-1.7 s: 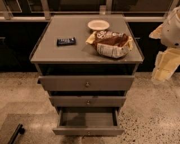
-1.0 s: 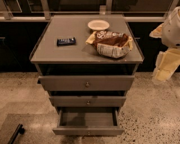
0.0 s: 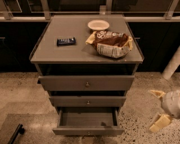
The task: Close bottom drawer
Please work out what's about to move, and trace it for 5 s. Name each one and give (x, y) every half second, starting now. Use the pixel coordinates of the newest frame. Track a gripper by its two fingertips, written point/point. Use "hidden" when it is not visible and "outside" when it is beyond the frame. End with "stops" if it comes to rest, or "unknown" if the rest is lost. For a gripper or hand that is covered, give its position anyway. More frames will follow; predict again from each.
robot gripper with yellow fingers: (148, 91)/(149, 132) (141, 99)/(139, 132) (133, 106)/(128, 133) (129, 111)/(126, 128) (125, 117)/(124, 121) (126, 120)/(126, 122) (124, 125)/(125, 127) (123, 130)/(123, 132) (121, 134)/(121, 136) (121, 135)/(121, 136) (120, 134)/(120, 136)

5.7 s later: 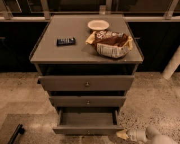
gray drawer with metal knob: (89, 120) (89, 117) (89, 114) (89, 111) (89, 109) (89, 109) stops
robot gripper with yellow fingers: (116, 132)/(117, 134) (115, 128)/(115, 130) (114, 122)/(114, 124) (112, 119)/(113, 121) (112, 117)/(112, 119) (111, 116)/(112, 118) (111, 115)/(112, 117) (116, 120)/(117, 122) (126, 130)/(126, 132) (126, 132)/(126, 135) (130, 132)/(125, 137)

